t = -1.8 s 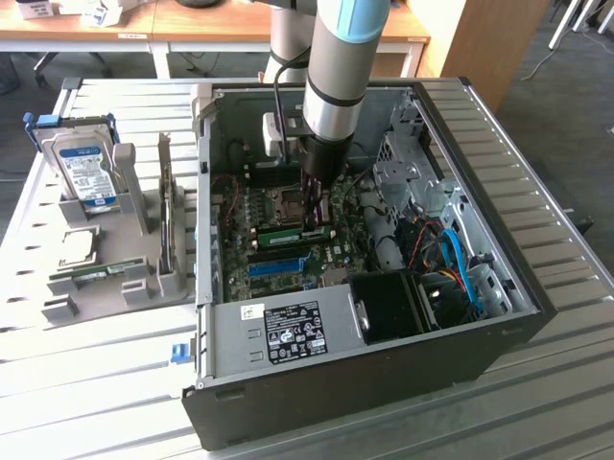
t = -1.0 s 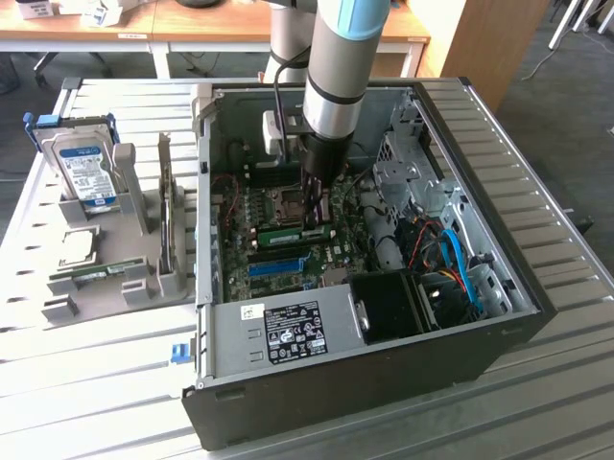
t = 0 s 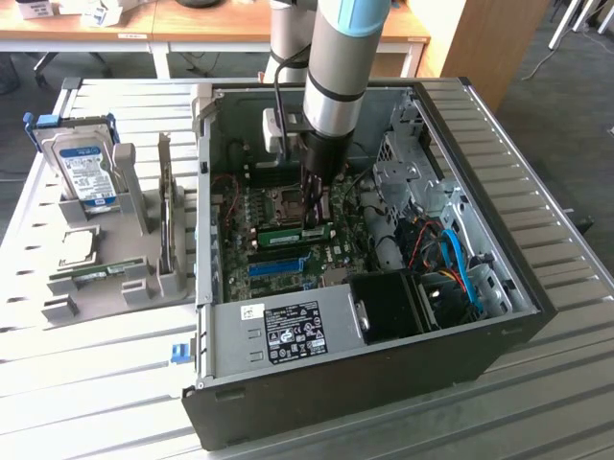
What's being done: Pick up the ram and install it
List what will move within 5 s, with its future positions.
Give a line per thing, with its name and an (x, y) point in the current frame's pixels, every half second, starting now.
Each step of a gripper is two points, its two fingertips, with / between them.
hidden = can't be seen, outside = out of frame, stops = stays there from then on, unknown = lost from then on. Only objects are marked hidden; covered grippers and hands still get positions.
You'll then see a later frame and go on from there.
black robot gripper: (310, 228)/(310, 223) (311, 223)/(311, 218) (312, 217)/(312, 212) (313, 212)/(313, 207) (313, 211)/(313, 206) (313, 204)/(313, 200) (315, 194)/(315, 189) (315, 189)/(315, 184) stops

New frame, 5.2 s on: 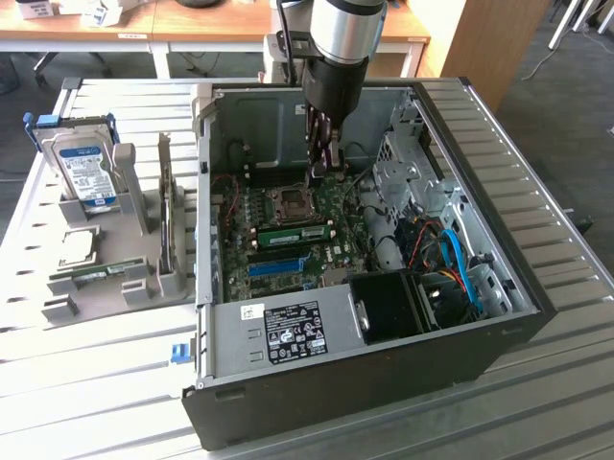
black robot gripper: (316, 185)/(316, 180) (322, 184)/(322, 180) (329, 184)/(329, 179) (336, 183)/(336, 178) (335, 185)/(335, 181) (334, 189)/(334, 184) (334, 194)/(334, 189) (333, 198)/(333, 193) (333, 203)/(333, 198) (332, 207)/(332, 202) (333, 210)/(333, 205)

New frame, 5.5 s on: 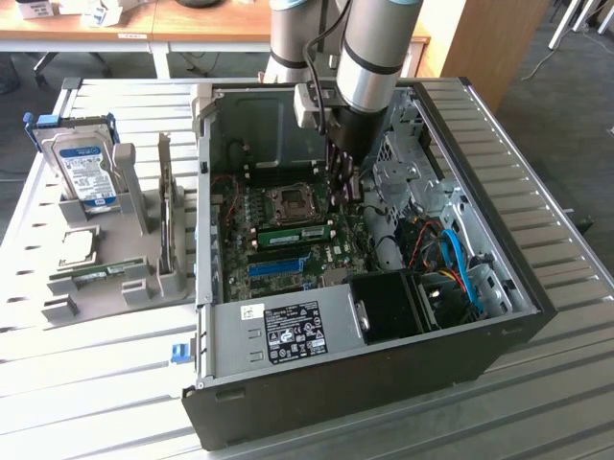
black robot gripper: (335, 210)/(335, 205) (335, 212)/(335, 207) (335, 214)/(335, 209) (334, 217)/(334, 212) (334, 219)/(334, 214) (334, 222)/(334, 217) stops

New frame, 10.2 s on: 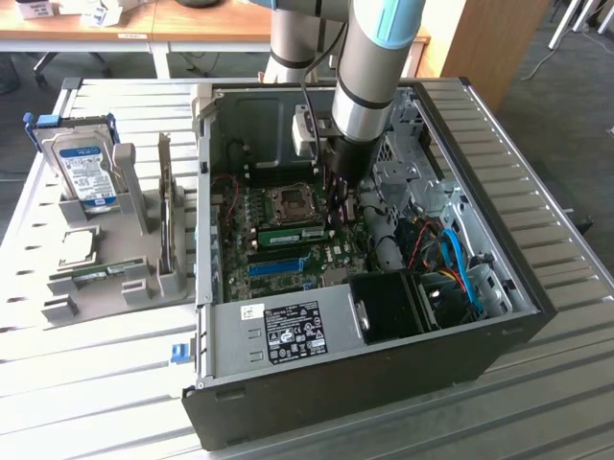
black robot gripper: (332, 229)/(332, 224) (332, 229)/(332, 224) (332, 228)/(332, 224) (333, 226)/(333, 221) (333, 221)/(333, 216) (333, 218)/(333, 214) (330, 219)/(330, 214) (318, 219)/(318, 215) (306, 221)/(306, 216) (298, 222)/(298, 217) (289, 222)/(289, 218)

